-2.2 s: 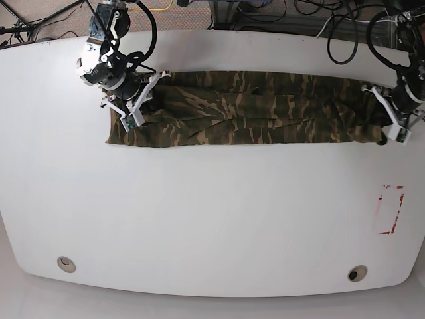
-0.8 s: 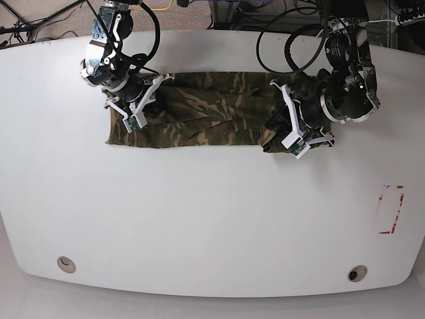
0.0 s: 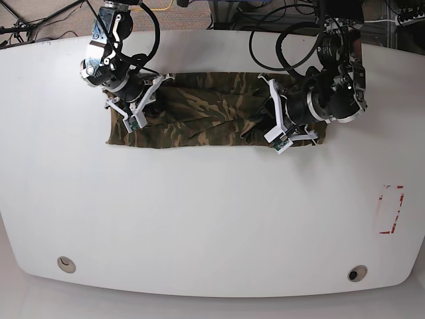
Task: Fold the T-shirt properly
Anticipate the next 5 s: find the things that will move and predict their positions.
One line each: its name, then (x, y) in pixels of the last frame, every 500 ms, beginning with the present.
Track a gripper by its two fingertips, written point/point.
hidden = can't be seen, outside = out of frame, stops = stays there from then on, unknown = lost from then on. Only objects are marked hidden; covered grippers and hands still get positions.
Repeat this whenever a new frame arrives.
camouflage T-shirt: (218, 110) (218, 110) (218, 110) (218, 109) (217, 110) (216, 111) (217, 111) (219, 110) (218, 109) (217, 113) (238, 121)
robot's left gripper: (256, 131)/(250, 124) (221, 114)/(213, 99) (307, 152)/(297, 145) (306, 122)/(305, 121) (305, 119)/(303, 118) (304, 120)/(302, 119) (304, 120)/(302, 119) (306, 120)/(304, 119) (303, 119)/(302, 119) (288, 117)/(286, 116) (279, 122)/(278, 121)
robot's right gripper: (162, 112)/(158, 113) (162, 112)/(158, 114) (159, 118)/(155, 120) (170, 131)/(143, 140) (108, 132)/(84, 128) (107, 118)/(87, 112) (138, 120)/(119, 117) (151, 120)/(136, 119) (141, 115)/(139, 114) (146, 123)/(144, 123) (208, 125)/(206, 126)

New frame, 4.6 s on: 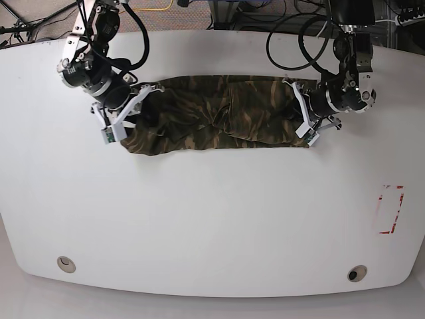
camouflage T-shirt: (216, 114) (243, 123) (234, 130) (230, 131) (228, 130) (226, 129) (242, 136) (252, 140) (252, 141) (251, 143) (251, 146)
robot's left gripper: (286, 117)/(284, 116) (276, 126)/(274, 124) (262, 129)/(260, 128) (260, 130)/(258, 129) (260, 131)/(257, 128) (262, 135)/(258, 133) (281, 145)/(271, 142) (326, 163)/(315, 158) outside outside outside/(421, 126)
robot's right gripper: (158, 124)/(155, 125) (224, 125)/(221, 126) (246, 127)/(244, 128) (239, 135)/(236, 136) (260, 128)/(235, 141) (265, 129)/(238, 145) (247, 131)/(220, 147) (246, 135)/(219, 152) (266, 138)/(248, 151) (300, 135)/(285, 149) (303, 167)/(288, 179)

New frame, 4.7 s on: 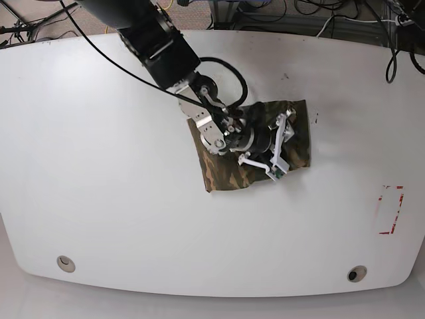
robot's left gripper: outside (413, 137)/(400, 135) (358, 151)/(345, 144) (315, 153)/(301, 145) (314, 157)/(301, 149) (333, 154)/(320, 148) (324, 162)/(311, 155) (325, 158)/(311, 152) (309, 153)/(296, 147) (296, 157)/(283, 150) (296, 163)/(283, 154)
robot's right gripper: (305, 146)/(290, 159) (298, 174)/(282, 187) (265, 178)/(248, 192) (234, 168)/(217, 179) (237, 167)/(219, 179) (244, 163)/(226, 175) (237, 174)/(221, 184) (231, 174)/(228, 176) (230, 169)/(227, 171) (233, 176)/(230, 178) (215, 182)/(212, 183)

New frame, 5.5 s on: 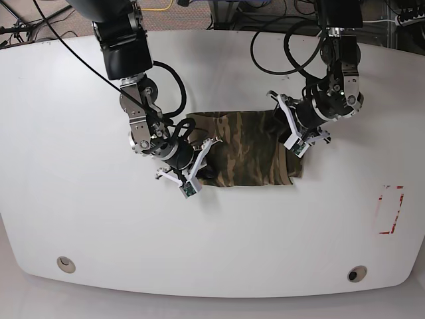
camouflage T-shirt: (245, 148) (248, 147) (255, 140) (268, 139) (267, 141) (267, 142) (267, 142) (270, 140) (306, 136) (355, 132) (388, 125)
robot's left gripper: (280, 145)/(268, 136) (288, 151)/(276, 142) (291, 171)/(280, 163) (292, 182)/(280, 175) (301, 203)/(288, 193) (294, 198)/(278, 193) (257, 166)/(243, 159) (271, 154)/(257, 147) (307, 146)/(295, 138) (359, 140)/(348, 133) (388, 134)/(377, 127)
robot's right gripper: (213, 178)/(210, 180) (210, 163)/(207, 164) (224, 129)/(221, 131) (250, 114)/(247, 116) (235, 130)/(232, 131) (208, 146)/(205, 147) (209, 140)/(206, 142) stops

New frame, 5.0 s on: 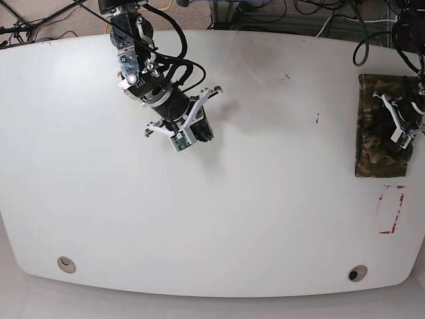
camouflage T-shirt: (386, 126) (413, 121) (423, 121) stops
robot's left gripper: (386, 134)/(376, 127) (415, 134)/(404, 127) outside/(416, 141) (393, 175)/(381, 167) (349, 180)/(334, 174) (324, 150)/(307, 143) (318, 103)/(302, 96) (332, 67)/(316, 61) (337, 31)/(322, 25) (321, 4)/outside (312, 1)/outside
robot's right gripper: (211, 141)/(207, 142) (211, 137)/(208, 139) (208, 137)/(205, 139) (189, 155)/(185, 156) (165, 158)/(162, 160) (159, 135)/(156, 136) (163, 93)/(160, 94) (168, 50)/(165, 51) (171, 13)/(167, 14) outside outside

